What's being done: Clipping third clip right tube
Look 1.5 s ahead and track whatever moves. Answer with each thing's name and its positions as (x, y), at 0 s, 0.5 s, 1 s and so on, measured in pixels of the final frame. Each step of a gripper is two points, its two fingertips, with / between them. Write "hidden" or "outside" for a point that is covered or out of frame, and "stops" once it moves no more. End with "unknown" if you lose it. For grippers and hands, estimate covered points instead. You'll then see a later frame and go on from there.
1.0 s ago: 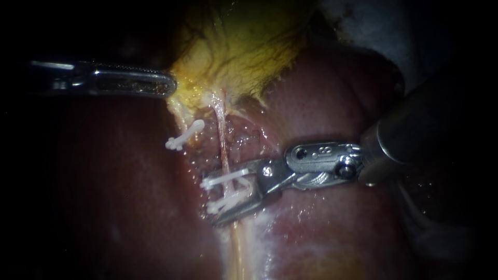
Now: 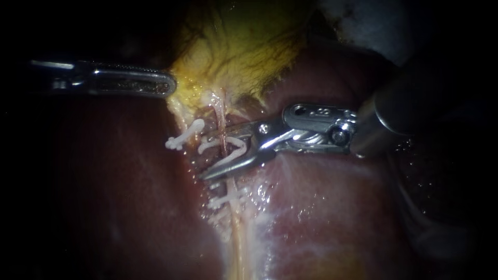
white surgical clip: (223, 156) (216, 143) (215, 145) (208, 134)
right gripper (clip applier): (202, 139)/(198, 177) (192, 131)/(192, 162) (187, 143)/(191, 162) (178, 138)/(181, 146)

